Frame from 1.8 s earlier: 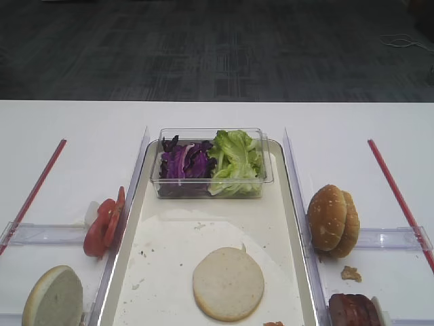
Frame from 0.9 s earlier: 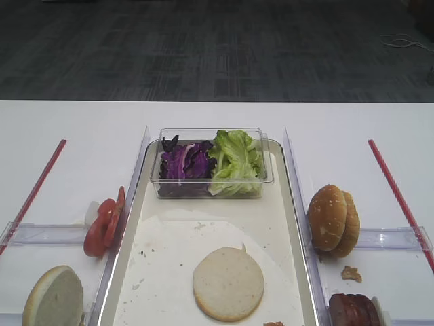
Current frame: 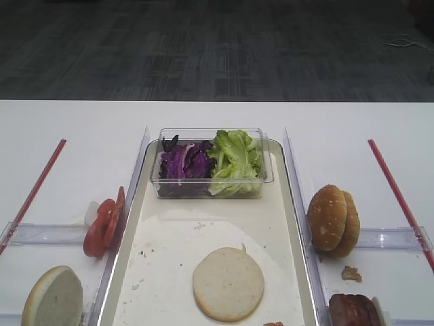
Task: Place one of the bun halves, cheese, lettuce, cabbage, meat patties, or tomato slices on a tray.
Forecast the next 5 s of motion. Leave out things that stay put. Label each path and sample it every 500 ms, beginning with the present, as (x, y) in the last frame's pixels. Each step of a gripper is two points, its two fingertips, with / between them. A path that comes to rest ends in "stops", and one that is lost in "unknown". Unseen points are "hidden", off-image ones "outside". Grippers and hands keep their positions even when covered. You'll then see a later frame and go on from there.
robot's right gripper: outside (428, 59)/outside (412, 55)/outside (375, 57)/(406, 56) (280, 81)/(308, 79) (236, 118)/(262, 114) (233, 138)/(258, 135) (227, 149)/(251, 146) (225, 161)/(248, 158) (230, 163)/(246, 161) (237, 164)/(241, 164)

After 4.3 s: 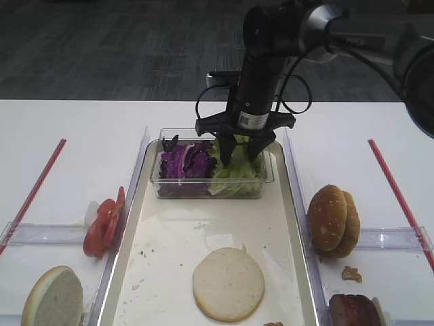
green lettuce leaf: (235, 158) (234, 159) (230, 151) (225, 129) (225, 108) (235, 122) (233, 170) (229, 253) (226, 268) (230, 281) (232, 280)
robot's right gripper: (227, 161)/(247, 159) (234, 164)/(243, 162) (235, 157)/(238, 157) (230, 133)/(233, 132) (228, 107)/(231, 107) (245, 119)/(249, 119) (238, 177)/(241, 176) (233, 250)/(235, 249) (223, 261)/(225, 260) (233, 281)/(235, 279) (232, 285)/(242, 280)

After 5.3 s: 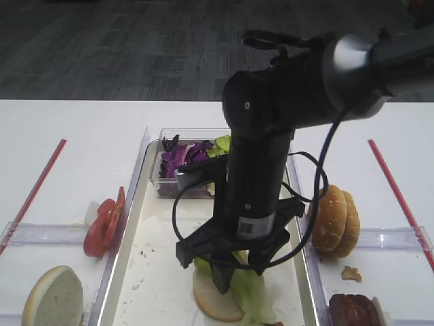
robot's right gripper: (223, 289)/(251, 274) (218, 265)/(254, 245) (200, 228)/(237, 211) (211, 195)/(247, 181) (280, 153)/(315, 149) (337, 136)/(373, 136) (350, 135)/(385, 134) (359, 127)/(396, 125) (401, 143)/outside outside outside

